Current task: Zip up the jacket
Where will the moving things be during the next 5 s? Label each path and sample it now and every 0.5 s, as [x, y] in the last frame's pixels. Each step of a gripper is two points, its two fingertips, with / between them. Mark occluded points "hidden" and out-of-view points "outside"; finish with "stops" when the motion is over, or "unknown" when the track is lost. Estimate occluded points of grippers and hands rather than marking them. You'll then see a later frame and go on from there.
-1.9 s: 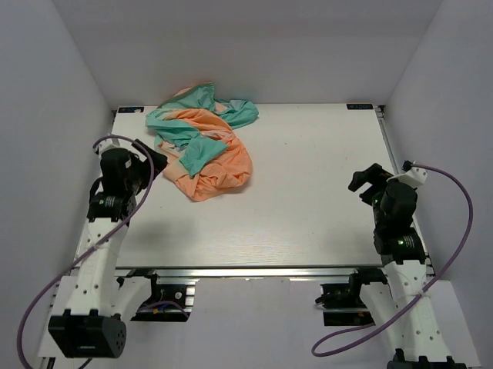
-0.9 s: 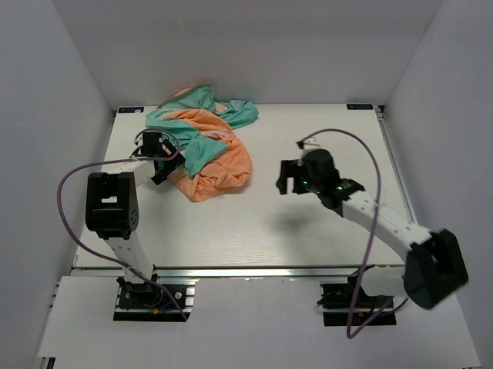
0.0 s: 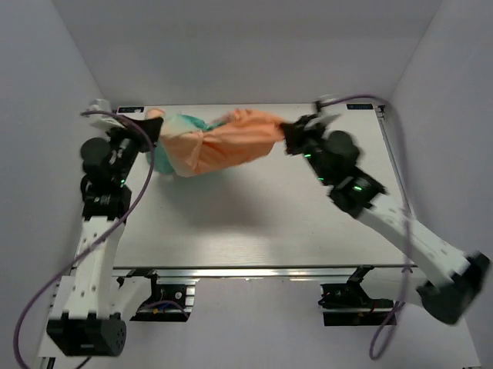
orange and teal jacket: [210, 143] [219, 157] [252, 174] [245, 149] [250, 162] [251, 166] [253, 168] [267, 174] [274, 177] [274, 176] [278, 170]
robot's left gripper: [160, 117]/[160, 117] [116, 69]/[116, 69] [179, 58]/[179, 58] [140, 62]/[140, 62] [180, 204]/[192, 194] [172, 192]/[188, 177] [176, 187]/[192, 172] [167, 207]/[185, 191] [168, 247]/[187, 230] [177, 258]/[192, 240] [187, 239]/[187, 239]
robot's right gripper: [281, 124]/[281, 124] [368, 58]/[368, 58] [312, 27]/[312, 27] [319, 53]/[319, 53] [346, 187]/[351, 189] [315, 185]/[339, 191] [267, 232]/[285, 229] [330, 227]/[331, 227] [294, 219]/[317, 216] [289, 245]/[305, 242] [309, 228]/[309, 228]

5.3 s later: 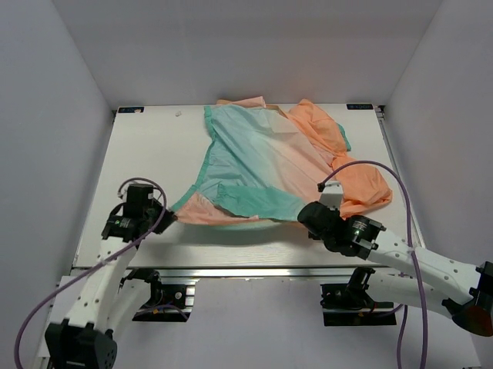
orange and teal jacket: [280, 167] [283, 165] [283, 173] [283, 175] [283, 175] [281, 173] [278, 171] [279, 173] [279, 174] [278, 185] [276, 199]
robot's left gripper: [174, 217]/[174, 217] [158, 201]/[158, 201] [164, 204]/[164, 204] [167, 217]/[167, 217] [168, 213]/[168, 213] [175, 185]/[175, 185] [187, 138]/[187, 137] [181, 156]/[198, 141] [201, 171]/[221, 161] [201, 207]/[223, 199] [200, 224]/[224, 217]
robot's right gripper: [314, 224]/[314, 224] [336, 220]/[336, 220] [280, 225]/[299, 216] [226, 196]/[241, 186] [248, 198]/[248, 198] [277, 210]/[277, 210] [269, 263]/[269, 263] [268, 238]/[286, 225] [289, 217]/[312, 220] [304, 206]/[326, 213] [317, 212]/[340, 218]

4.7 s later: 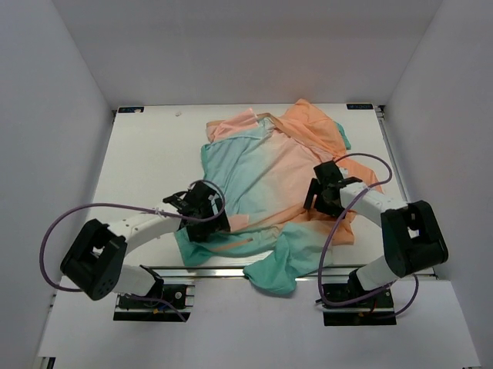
orange and teal jacket: [278, 195] [276, 200] [275, 200] [275, 201] [274, 200] [266, 197] [266, 203] [269, 210] stops
robot's left gripper: [206, 237]/[228, 229] [205, 160]/[228, 151] [210, 128]/[229, 126] [219, 129]/[234, 129] [226, 134]/[226, 134] [199, 98]/[199, 98] [177, 176]/[201, 169] [193, 137]/[215, 129] [193, 150]/[213, 145] [204, 147]/[204, 147] [190, 144]/[190, 144]
robot's right gripper: [310, 209]/[332, 216] [320, 173]/[344, 180] [328, 138]/[349, 139] [317, 143]/[336, 143] [322, 153]/[322, 153] [342, 126]/[342, 126] [346, 191]/[350, 192] [336, 186]/[354, 190] [333, 186]/[355, 192] [335, 183]/[358, 190] [333, 179]/[356, 185]

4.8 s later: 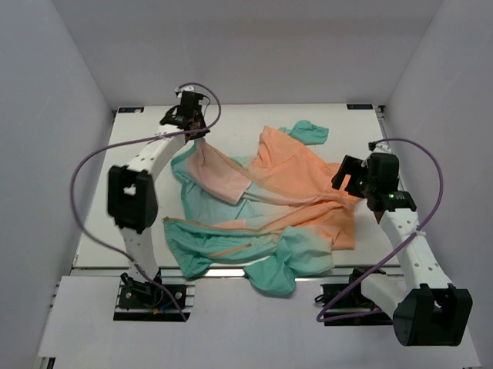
orange and teal jacket: [268, 209] [268, 211] [267, 212] [267, 212] [277, 197] [290, 178] [294, 176] [291, 173] [276, 167] stops
robot's left gripper: [200, 133]/[200, 133] [168, 224]/[172, 222] [188, 194]/[211, 184] [201, 206]/[224, 201] [232, 207]/[255, 205] [254, 210]/[276, 206] [240, 180]/[263, 180] [237, 170]/[259, 171] [213, 190]/[235, 187] [228, 202]/[252, 202] [264, 233]/[287, 236]
robot's right gripper: [333, 179]/[356, 186] [335, 183]/[357, 191] [330, 210]/[350, 221] [323, 213]/[342, 224] [312, 157]/[322, 162] [302, 116]/[318, 121] [300, 162]/[321, 167] [286, 197]/[307, 203] [269, 174]/[289, 175] [300, 176]/[322, 183] [321, 194]/[342, 204]

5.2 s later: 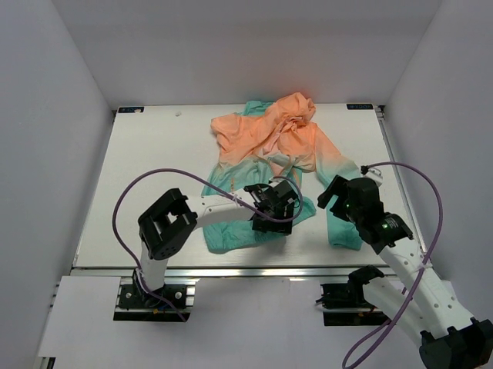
robot's left gripper: [266, 230]/[287, 233] [278, 229]/[278, 229] [259, 215]/[259, 215] [230, 232]/[230, 232] [233, 233]/[233, 233] [238, 236]/[238, 236] [232, 246]/[244, 247] [231, 247]/[250, 249] [235, 248]/[248, 250] [243, 249]/[243, 249] [244, 249]/[244, 249]
robot's right gripper: [320, 197]/[342, 207] [319, 202]/[340, 212] [297, 219]/[318, 219] [259, 235]/[280, 228] [258, 233]/[275, 228] [269, 230]/[269, 230] [274, 235]/[274, 235] [274, 236]/[274, 236] [274, 236]/[274, 236] [275, 237]/[275, 237] [267, 239]/[276, 236]

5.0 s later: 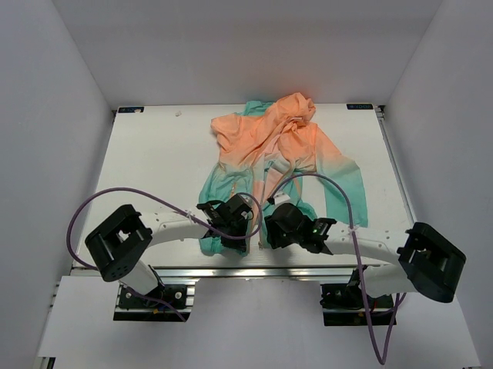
robot's left gripper: [244, 249]/[244, 249] [244, 249]/[244, 249] [244, 249]/[244, 249] [242, 246]/[242, 246] [251, 219]/[251, 219] [251, 209]/[251, 209] stops
robot's right gripper: [267, 239]/[276, 236] [262, 240]/[276, 235] [261, 241]/[276, 237] [265, 236]/[265, 236] [267, 224]/[267, 224] [265, 211]/[265, 211] [265, 211]/[265, 211] [265, 212]/[265, 212] [264, 213]/[264, 213] [263, 212]/[263, 212] [267, 214]/[267, 214]

